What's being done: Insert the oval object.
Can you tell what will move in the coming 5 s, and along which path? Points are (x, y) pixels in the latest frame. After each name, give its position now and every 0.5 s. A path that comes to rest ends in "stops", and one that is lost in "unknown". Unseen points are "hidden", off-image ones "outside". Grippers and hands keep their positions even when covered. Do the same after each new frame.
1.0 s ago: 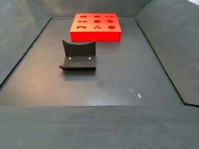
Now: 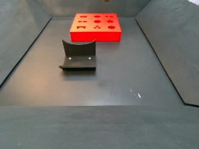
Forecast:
brown oval peg: (106, 1) (105, 2) (104, 3) (105, 6) (105, 7) (103, 7) (99, 5) (97, 4) (94, 6) (95, 8) (96, 8)

